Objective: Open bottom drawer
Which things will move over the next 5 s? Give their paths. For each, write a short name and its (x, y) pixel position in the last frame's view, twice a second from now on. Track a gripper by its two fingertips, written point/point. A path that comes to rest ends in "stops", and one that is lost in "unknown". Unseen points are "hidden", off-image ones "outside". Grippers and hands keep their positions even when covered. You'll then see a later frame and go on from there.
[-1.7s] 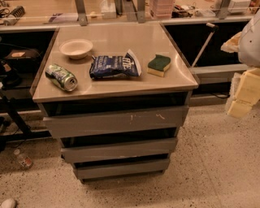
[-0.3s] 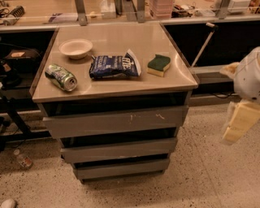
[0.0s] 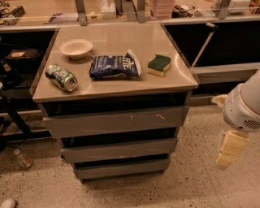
robot gripper with yellow fingers: (212, 100)/(220, 167) (208, 108)/(213, 175) (198, 119)/(201, 182) (186, 132)/(186, 190) (173, 144)/(171, 198) (166, 154)/(159, 202) (161, 158)/(151, 201) (157, 160)/(146, 202) (149, 166)/(141, 204) (148, 167)/(138, 201) (148, 166)/(138, 198)

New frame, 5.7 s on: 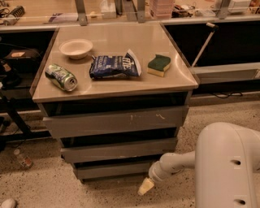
robot gripper with yellow fingers: (150, 165)/(140, 194) (151, 163)/(142, 191) (151, 162)/(142, 189) (151, 162)/(141, 187) (150, 161)/(141, 185) (147, 162)/(139, 185) (146, 162)/(139, 181) (146, 163)/(141, 176) (146, 163)/(142, 174) (147, 163)/(143, 172) (147, 163)/(143, 172)

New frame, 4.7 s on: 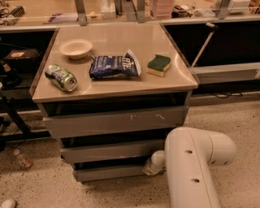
gray drawer: (122, 168) (122, 169) (122, 170) (122, 171) (122, 171) (122, 172) (123, 173) (123, 174) (123, 176) (123, 179) (124, 183)
robot gripper with yellow fingers: (147, 163)/(143, 172) (147, 164)/(143, 173) (147, 165)/(143, 173) (148, 166)/(143, 175) (148, 166)/(143, 176) (148, 167)/(144, 177) (148, 169)/(144, 178) (148, 170)/(144, 179) (149, 173)/(145, 182) (150, 179)/(146, 189) (152, 186)/(147, 196)

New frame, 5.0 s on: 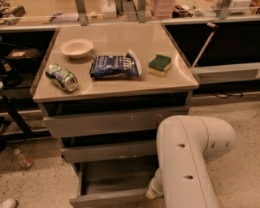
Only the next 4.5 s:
gray drawer: (124, 183) (125, 187) (125, 187) (125, 191) (126, 196) (126, 197) stops
robot gripper with yellow fingers: (152, 186)/(147, 196) (153, 193)/(149, 202) (153, 193)/(149, 202) (154, 200)/(150, 206) (156, 206)/(152, 206) stops

